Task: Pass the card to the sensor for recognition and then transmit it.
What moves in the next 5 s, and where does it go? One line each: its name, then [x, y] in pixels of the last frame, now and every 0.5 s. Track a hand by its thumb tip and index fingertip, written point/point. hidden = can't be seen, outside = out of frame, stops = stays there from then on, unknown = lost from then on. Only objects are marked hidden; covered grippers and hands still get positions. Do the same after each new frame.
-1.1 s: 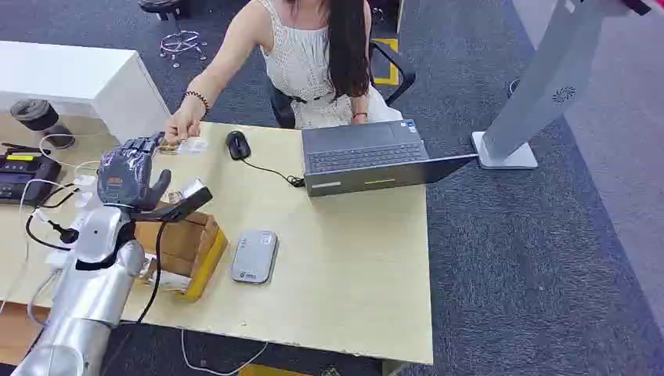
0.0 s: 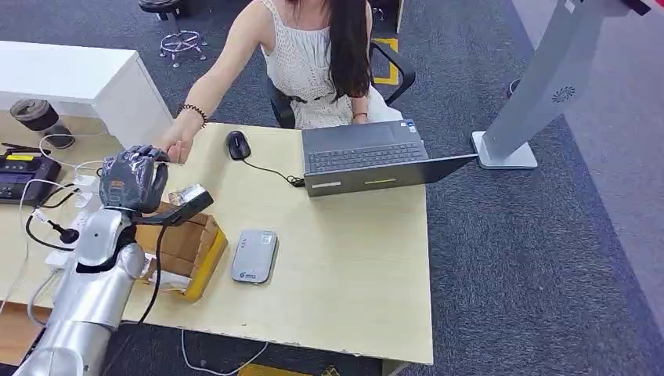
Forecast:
yellow patterned card: [168, 161] [178, 169] [221, 187] [247, 209] [251, 229] [252, 209] [241, 165] [224, 124] [221, 131] [268, 152] [268, 152]
robot hand: [164, 166]/[167, 157] [177, 173]/[180, 164] [222, 191]/[227, 182] [250, 213]/[255, 203] [256, 234]/[259, 223] [255, 213]/[259, 202] [241, 169]/[244, 158] [221, 129]/[223, 116] [220, 141]/[226, 108] [234, 178]/[226, 108] [218, 242]/[212, 175]
human hand on the left: [172, 158]/[182, 162] [229, 118]/[240, 126] [329, 99]/[324, 111] [334, 99]/[334, 116] [333, 99]/[330, 115] [331, 99]/[328, 113] [290, 108]/[292, 124] [224, 123]/[232, 143] [222, 129]/[218, 136] [289, 112]/[271, 130] [312, 91]/[305, 108]
human hand on the right: [354, 123]/[359, 127] [354, 116]/[356, 122] [358, 105]/[349, 115] [355, 106]/[346, 118] [352, 106]/[342, 117] [350, 105]/[340, 116] [349, 101]/[343, 115] [349, 96]/[347, 114] [354, 95]/[354, 112] [352, 79]/[351, 96] [351, 74]/[349, 91]

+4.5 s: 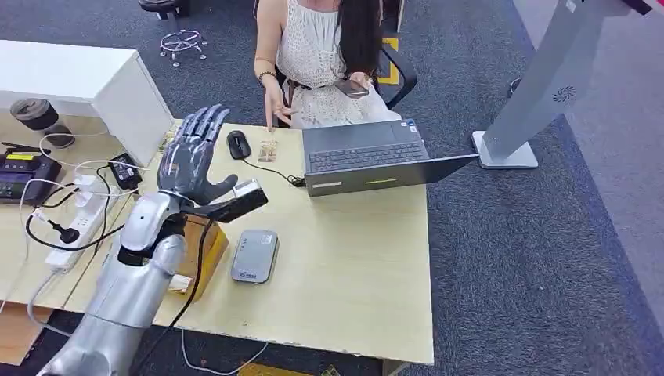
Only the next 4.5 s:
yellow patterned card: hidden hidden [127, 266] [127, 266] [127, 266] [127, 266] [127, 267] [133, 272] [154, 261] [156, 231]
robot hand: [234, 178]/[226, 108] [218, 242]/[212, 175] [201, 305]/[198, 242] [187, 305]/[181, 242] [172, 305]/[163, 243] [161, 303]/[151, 247] [159, 294]/[158, 267] [155, 282]/[154, 271] [154, 263]/[156, 248] [153, 231]/[153, 215]
human hand on the left: [289, 112]/[271, 130] [312, 91]/[305, 108] [334, 71]/[338, 86] [335, 72]/[338, 87] [336, 73]/[338, 88] [336, 74]/[338, 89] [334, 73]/[337, 89] [334, 74]/[336, 90] [328, 75]/[331, 93] [310, 81]/[316, 102]

